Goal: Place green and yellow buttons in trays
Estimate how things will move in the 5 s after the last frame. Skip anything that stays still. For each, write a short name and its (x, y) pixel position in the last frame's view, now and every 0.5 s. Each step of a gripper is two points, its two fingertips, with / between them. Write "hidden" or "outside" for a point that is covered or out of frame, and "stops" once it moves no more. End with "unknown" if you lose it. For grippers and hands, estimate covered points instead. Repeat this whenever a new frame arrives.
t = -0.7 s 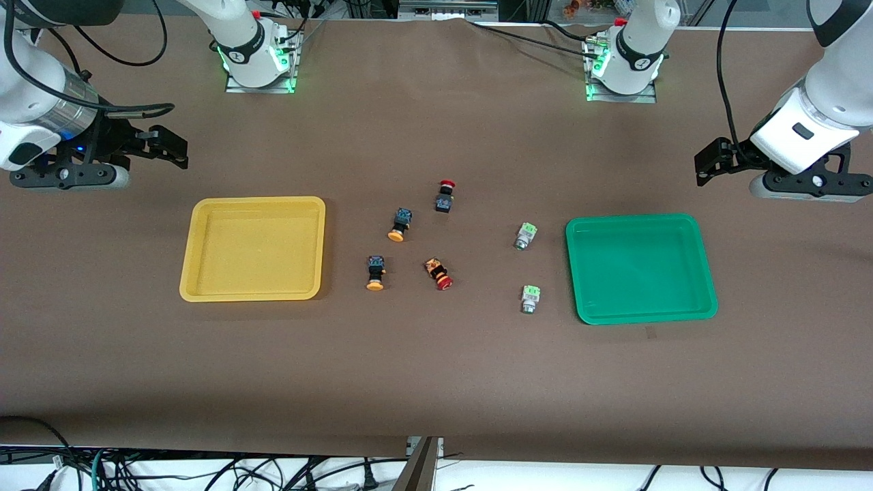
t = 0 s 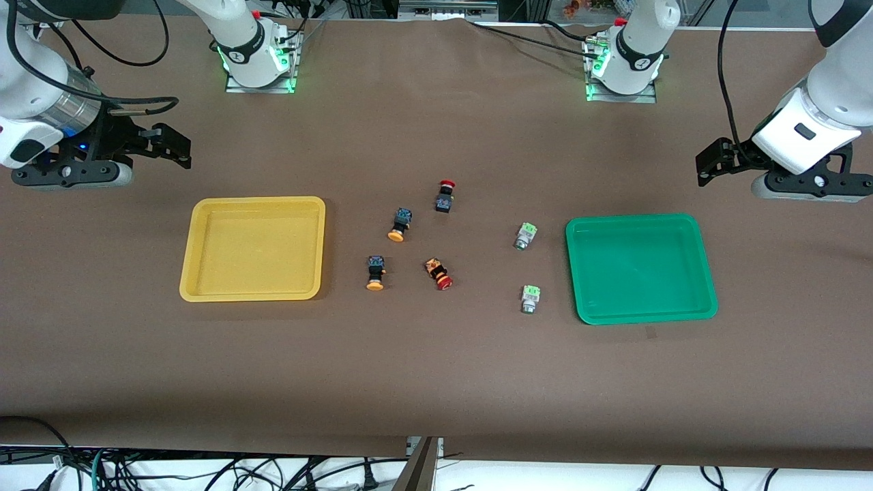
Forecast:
yellow button with black body: (375, 273) (375, 273) (375, 273) (375, 273) (375, 273) (372, 269) hidden hidden hidden (250, 254) (250, 254)
green button with grey body: (529, 299) (529, 299) (529, 299) (529, 299) hidden hidden hidden hidden hidden (622, 259) (622, 259)
robot's left gripper: (700, 182)/(755, 185) (693, 174)/(747, 177) (618, 222)/(662, 229) (534, 272)/(572, 280) (510, 290)/(546, 300) (515, 292)/(541, 300) (538, 296)/(554, 300) (625, 265)/(641, 272) (612, 251)/(630, 261) (578, 227)/(613, 246) (516, 229)/(548, 244)
robot's right gripper: (134, 168)/(187, 165) (159, 197)/(210, 194) (253, 241)/(296, 233) (345, 263)/(382, 261) (365, 273)/(400, 271) (367, 271)/(387, 270) (312, 263)/(329, 261) (247, 253)/(263, 249) (238, 247)/(268, 242) (318, 226)/(347, 230) (376, 226)/(403, 234)

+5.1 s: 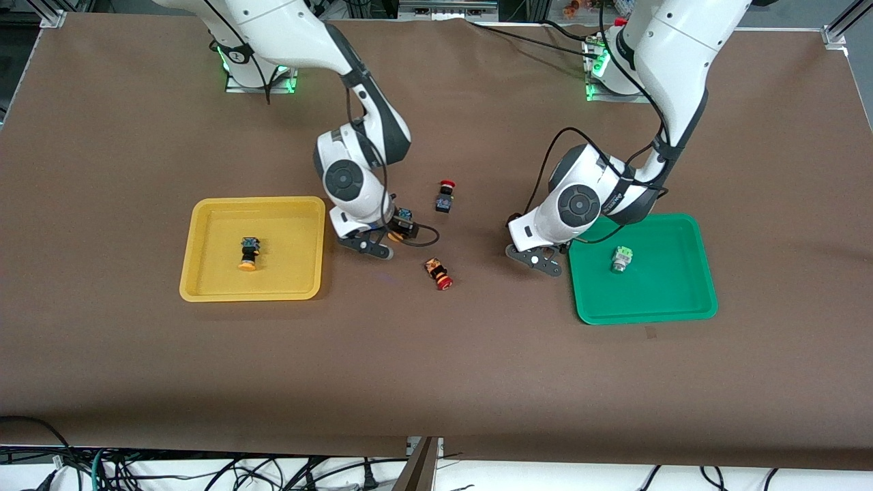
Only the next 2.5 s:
yellow button with black body: (400, 225) (384, 229) (342, 234) (292, 243) stops
robot's left gripper: (514, 230)/(546, 245) (517, 234)/(538, 243) (543, 237)/(557, 243) (644, 254)/(660, 263) (647, 264)/(662, 274) (663, 250)/(703, 273)
robot's right gripper: (383, 226)/(409, 235) (391, 228)/(408, 233) (329, 239)/(345, 240) (281, 249)/(299, 248) (270, 252)/(306, 250) (228, 224)/(270, 218)

